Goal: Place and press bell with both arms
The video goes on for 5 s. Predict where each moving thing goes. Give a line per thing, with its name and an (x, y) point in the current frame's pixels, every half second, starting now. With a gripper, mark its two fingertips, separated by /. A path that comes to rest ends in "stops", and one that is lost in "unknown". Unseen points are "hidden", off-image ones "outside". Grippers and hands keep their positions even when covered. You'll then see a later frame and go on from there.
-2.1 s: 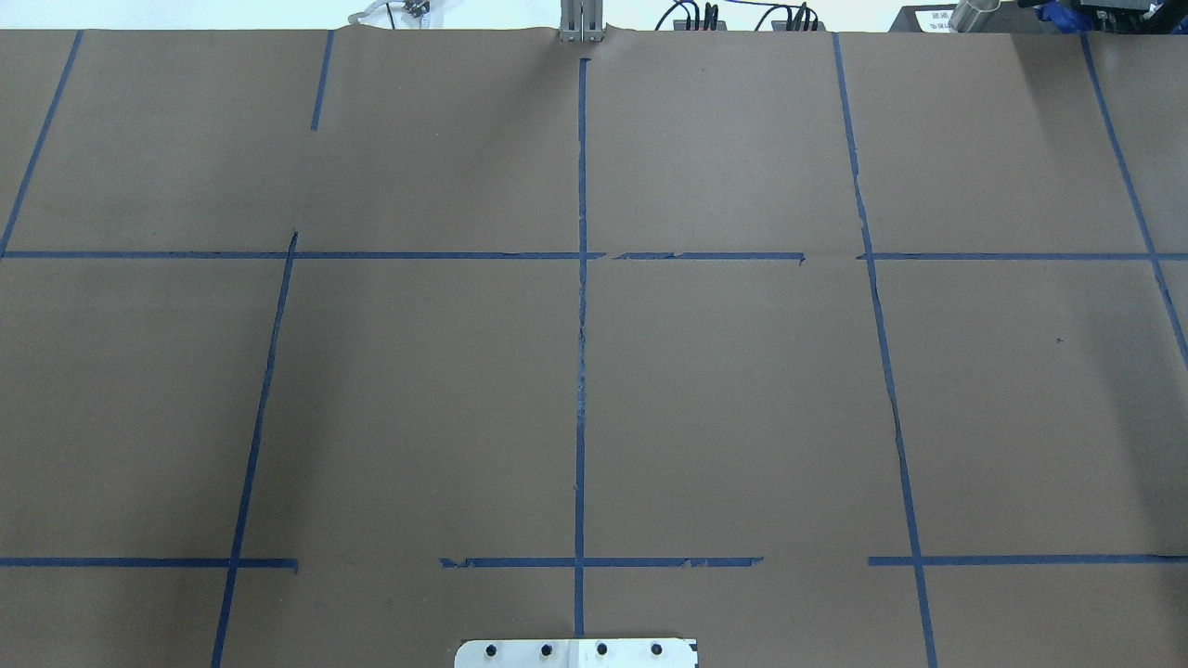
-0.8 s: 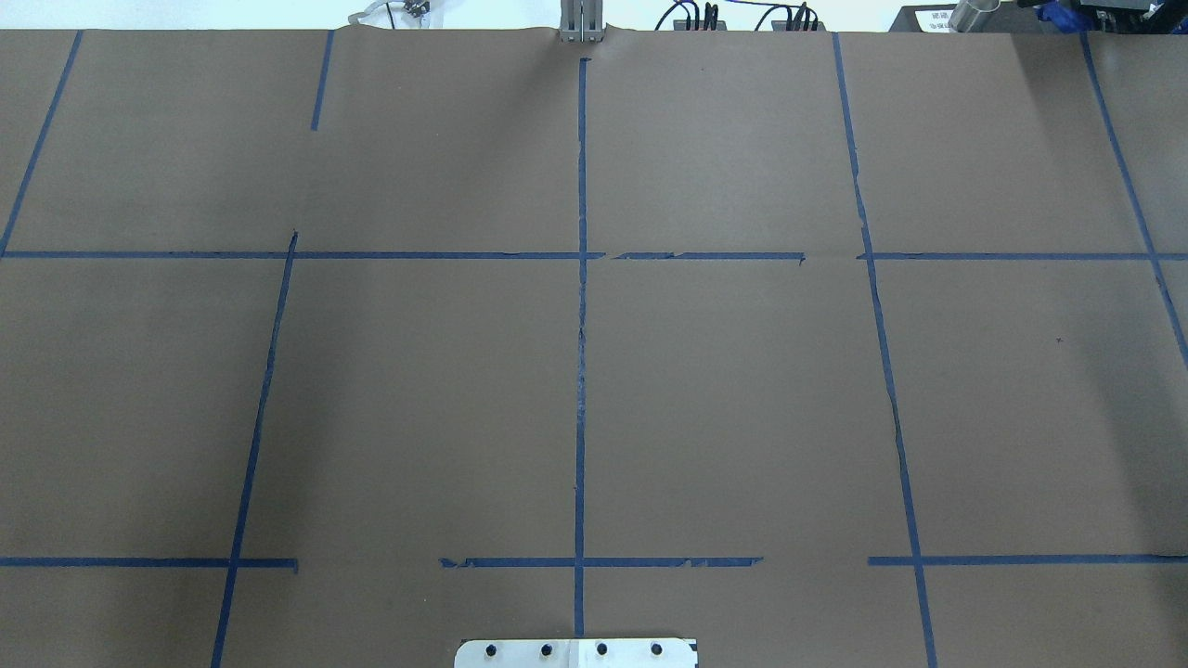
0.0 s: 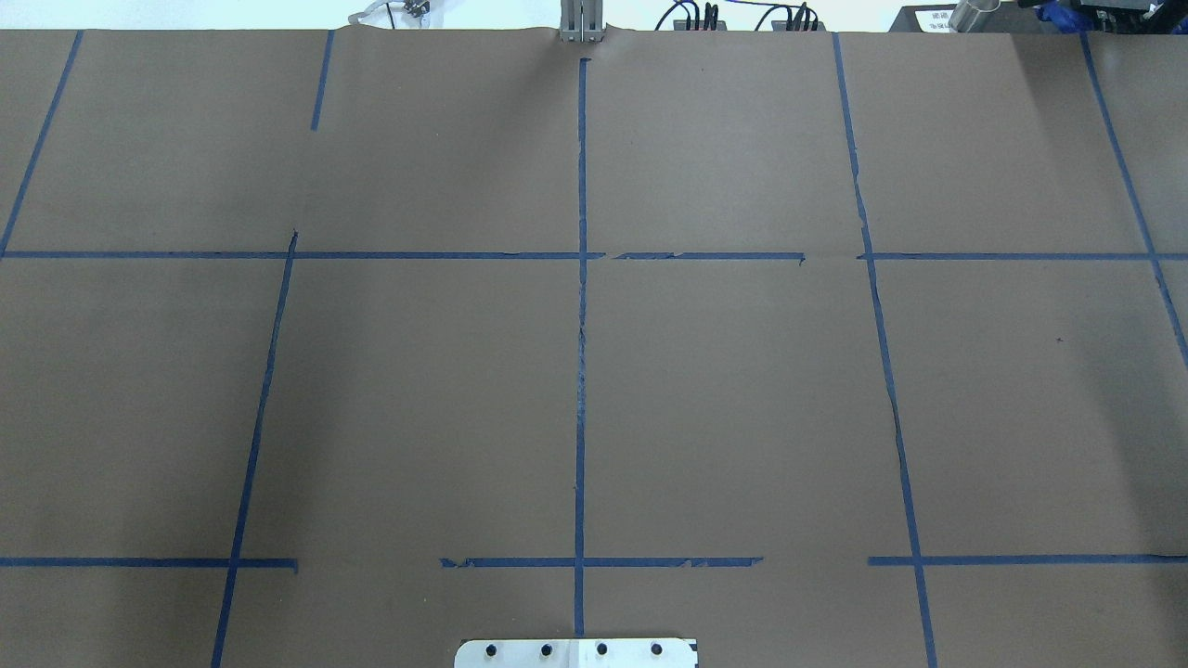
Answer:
blue call bell: hidden hidden hidden hidden hidden hidden hidden hidden hidden (9, 534) (184, 443)
robot's left gripper: outside outside outside outside outside outside outside outside outside (72, 484)/(105, 493) (303, 394)/(343, 391)

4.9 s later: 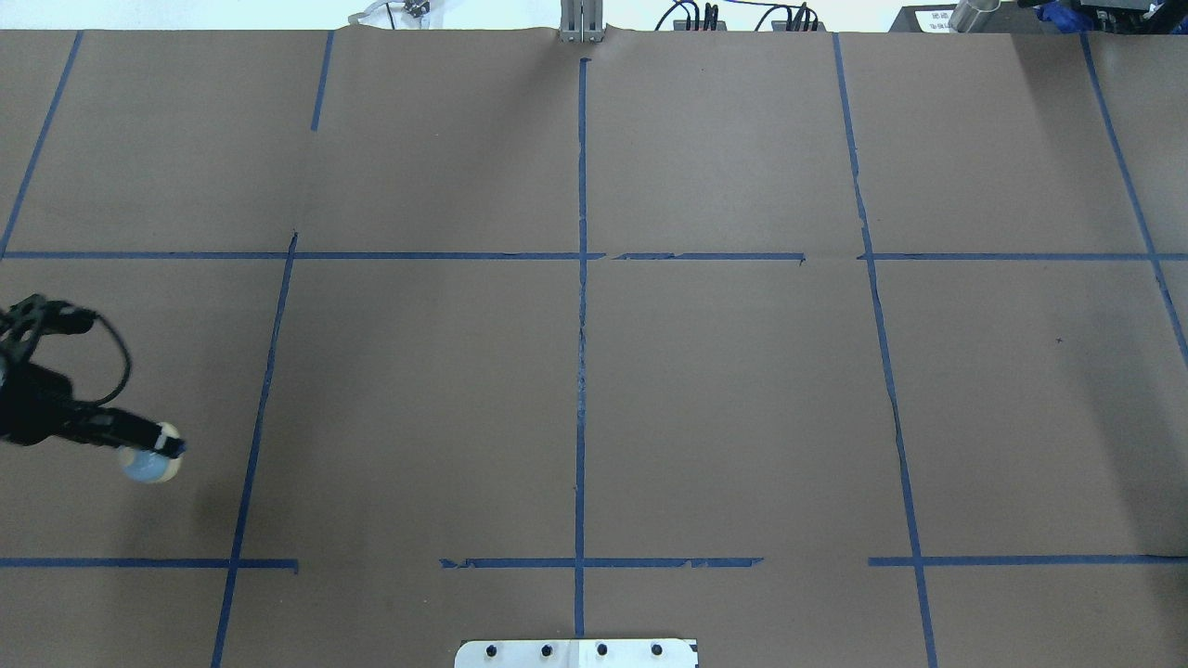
blue call bell: (150, 453) (467, 363) (528, 345) (576, 331) (586, 325) stops
robot's left gripper: (278, 399)/(318, 397) (467, 356)/(514, 352) (550, 328)/(598, 325) (557, 328)/(604, 325) (556, 325)/(612, 323) (566, 290)/(634, 284) (491, 242)/(564, 229) (311, 253)/(384, 248) (146, 261)/(218, 271) (124, 264)/(196, 277) (125, 263)/(196, 276)
robot's right gripper: outside outside outside outside outside outside outside (1006, 223)/(1080, 225) (741, 260)/(816, 272) (626, 280)/(657, 289) (610, 302)/(610, 302)

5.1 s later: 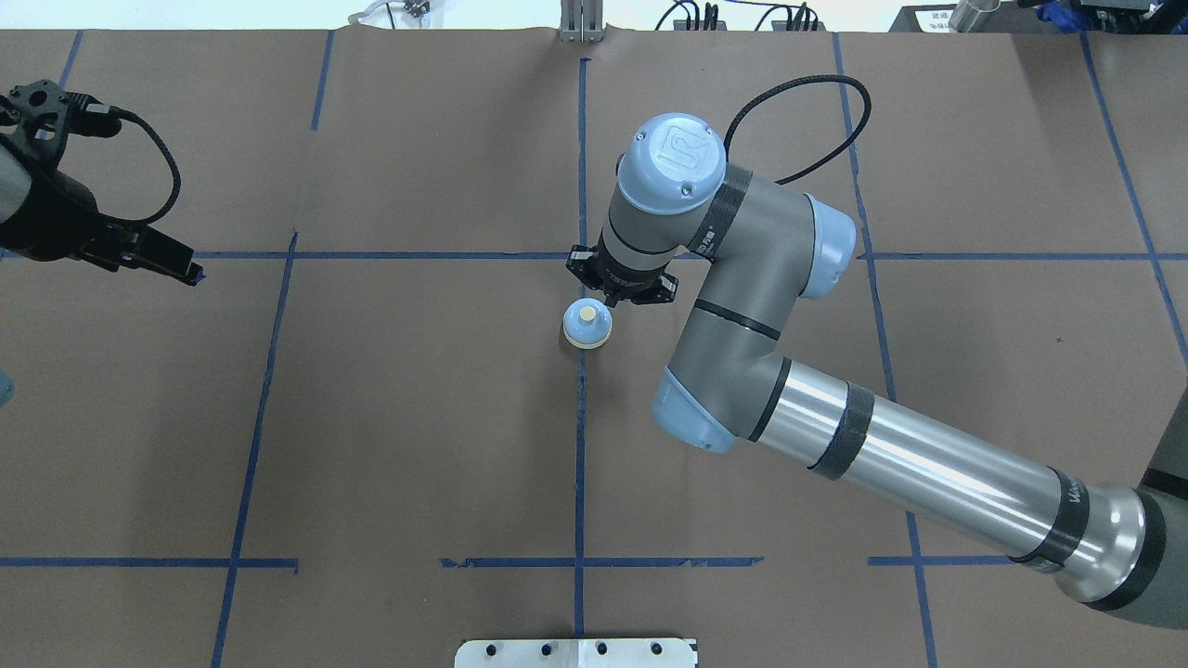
robot's left gripper: (125, 263)/(196, 276) (124, 263)/(196, 275) (124, 263)/(196, 275) (123, 263)/(195, 275) (102, 279)/(174, 291) (26, 308)/(97, 329) outside outside outside outside outside
robot's right gripper: (608, 305)/(608, 305) (598, 322)/(598, 322) (585, 318)/(585, 318) (601, 286)/(601, 286) (785, 223)/(785, 223) (1112, 179)/(1112, 179) outside outside outside outside outside

